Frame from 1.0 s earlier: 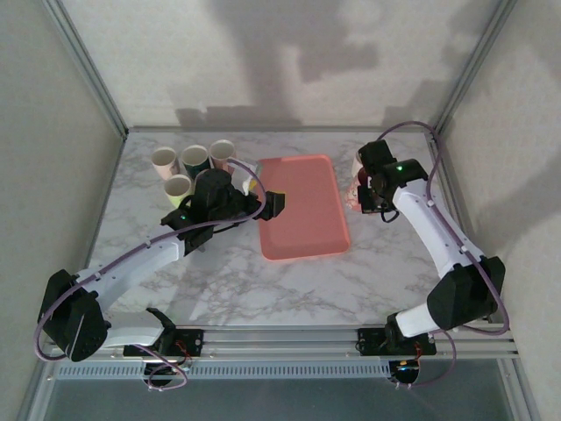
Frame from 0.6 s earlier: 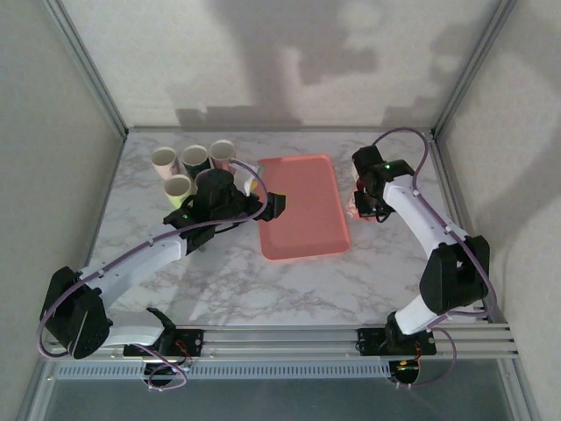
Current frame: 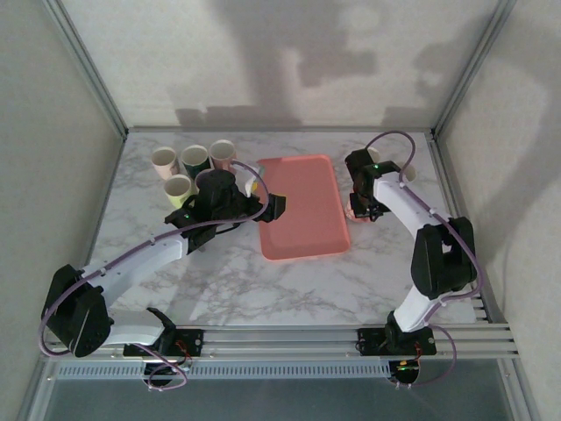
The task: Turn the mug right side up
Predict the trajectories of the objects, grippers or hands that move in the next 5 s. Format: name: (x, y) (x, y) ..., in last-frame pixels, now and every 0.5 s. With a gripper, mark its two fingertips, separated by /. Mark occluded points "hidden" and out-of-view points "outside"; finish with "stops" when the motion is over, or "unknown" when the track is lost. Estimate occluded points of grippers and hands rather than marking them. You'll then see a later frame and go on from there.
robot's left gripper: (257, 186)/(284, 197) (257, 186)/(284, 197) (248, 181)/(276, 192) (223, 178)/(255, 183) (174, 172)/(208, 168) (129, 182)/(161, 172) (134, 194)/(165, 185) (142, 195)/(173, 188) (148, 197)/(179, 192) (150, 200)/(180, 195) (152, 199)/(182, 196)
robot's right gripper: (369, 213)/(373, 212) (367, 213)/(372, 213) (363, 207)/(379, 207) (345, 186)/(378, 185) (346, 176)/(379, 174) (346, 176)/(378, 171) (345, 179)/(375, 173) (348, 180)/(378, 176) (363, 172)/(395, 171) (376, 183)/(408, 185) (368, 195)/(397, 195)

